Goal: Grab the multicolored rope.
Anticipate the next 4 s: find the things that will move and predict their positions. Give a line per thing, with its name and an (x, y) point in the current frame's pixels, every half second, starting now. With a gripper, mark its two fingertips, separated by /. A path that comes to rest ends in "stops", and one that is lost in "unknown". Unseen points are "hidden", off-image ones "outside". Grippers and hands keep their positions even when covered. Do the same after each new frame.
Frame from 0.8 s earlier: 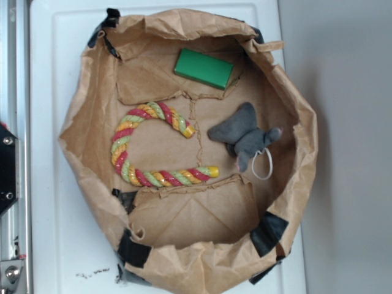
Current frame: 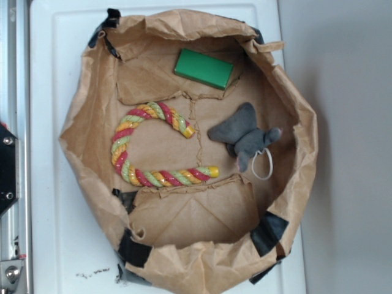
robot's right gripper: outside outside (1, 181)/(18, 271) (139, 172)/(160, 244) (165, 138)/(185, 198) (166, 138)/(186, 197) (170, 149)/(180, 201) (182, 169)/(187, 195) (175, 173)/(179, 194)

